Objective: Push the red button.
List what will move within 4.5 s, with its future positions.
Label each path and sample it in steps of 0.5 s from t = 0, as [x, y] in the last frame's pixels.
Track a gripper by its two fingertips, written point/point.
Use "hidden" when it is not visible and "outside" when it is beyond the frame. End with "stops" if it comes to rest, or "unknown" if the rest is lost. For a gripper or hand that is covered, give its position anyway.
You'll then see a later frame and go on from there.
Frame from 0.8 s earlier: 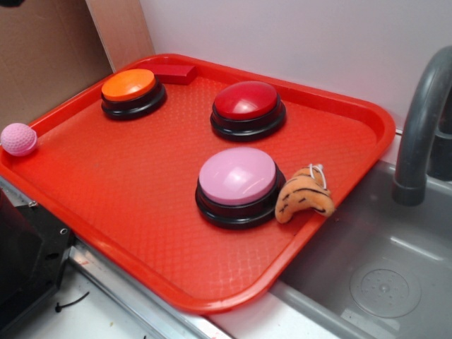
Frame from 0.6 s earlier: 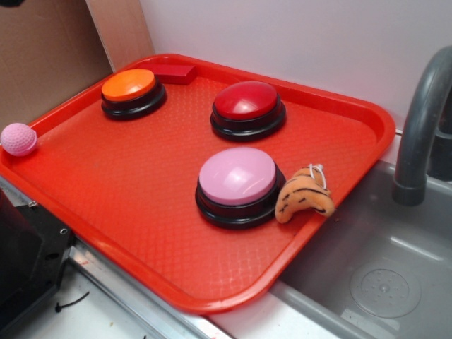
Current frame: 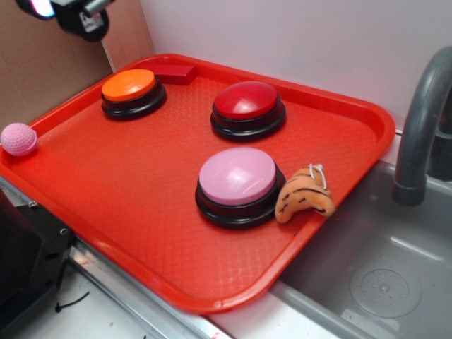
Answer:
robot's right gripper: [60, 40]/[98, 57] [63, 42]/[101, 59] [154, 57]/[189, 79] [207, 76]/[243, 97] [224, 103]/[258, 123] [229, 107]/[262, 127] [211, 95]/[241, 116] [200, 71]/[232, 92] [186, 51]/[218, 73] [173, 38]/[204, 60]

